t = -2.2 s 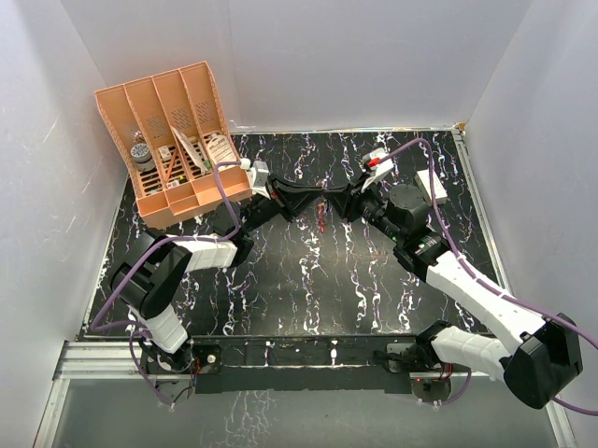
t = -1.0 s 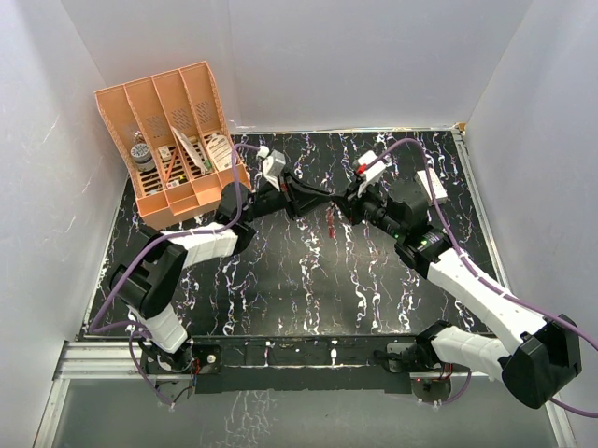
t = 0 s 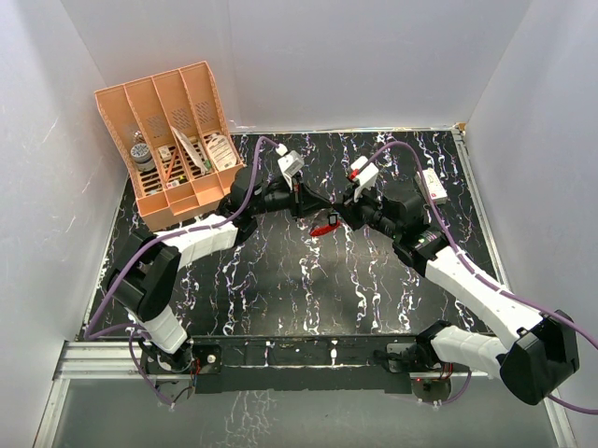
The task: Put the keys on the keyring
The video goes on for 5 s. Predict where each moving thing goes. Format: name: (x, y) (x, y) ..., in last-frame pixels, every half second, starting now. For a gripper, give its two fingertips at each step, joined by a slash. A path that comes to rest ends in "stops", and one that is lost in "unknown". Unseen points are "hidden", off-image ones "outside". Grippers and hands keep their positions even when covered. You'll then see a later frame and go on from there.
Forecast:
red-handled metal keyring: (323, 224) (330, 214) (327, 211) (325, 213) (322, 212) (321, 206) (320, 197) (318, 195) (315, 195) (317, 190) (319, 185)
small key with black head: (333, 219) (334, 209) (330, 208) (328, 210) (324, 207) (323, 200) (322, 193) (321, 190) (318, 189) stops
robot's left gripper: (332, 203)/(333, 204) (329, 194)/(330, 195) (325, 191)/(325, 192) (326, 194)/(326, 195) (322, 193)/(322, 194) (319, 183)/(319, 183) (316, 177)/(317, 177) (314, 173)/(314, 174) (314, 176)/(315, 176) (313, 177)/(314, 178) (294, 172)/(314, 179)
robot's right gripper: (331, 205)/(332, 204) (338, 194)/(345, 189) (344, 191)/(353, 186) (335, 198)/(348, 191) (330, 214)/(344, 205) (329, 222)/(342, 213) (323, 223)/(336, 214) (316, 220)/(329, 211) (315, 212)/(320, 209) (320, 204)/(321, 203) (326, 195)/(328, 195)

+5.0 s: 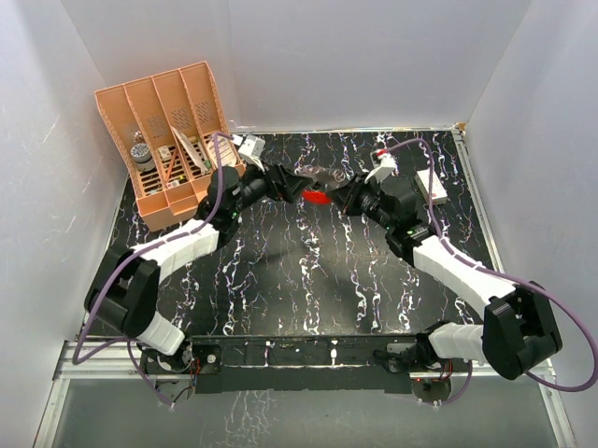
red-handled metal keyring: (320, 185) (323, 172) (325, 159) (323, 164) (319, 174) (316, 184) (314, 204) (311, 222) (307, 239) (312, 250) (317, 256)
small key with black head: (318, 185) hidden hidden hidden hidden hidden (311, 209) (308, 213) (305, 219) (312, 225) (317, 230)
robot's left gripper: (291, 170)/(312, 178) (273, 168)/(298, 183) (264, 175)/(290, 189) (280, 183)/(301, 191) (281, 184)/(301, 188) (278, 184)/(300, 188) (277, 187)/(299, 191) (275, 188)/(297, 192) (274, 190)/(296, 194) stops
robot's right gripper: (328, 192)/(329, 192) (336, 173)/(336, 174) (337, 164)/(336, 166) (338, 175)/(337, 177) (333, 189)/(333, 191) (325, 187)/(324, 188) (325, 209)/(325, 211) (309, 212)/(310, 214) (315, 233)/(316, 236) (321, 237)/(327, 248) (323, 246)/(335, 261)

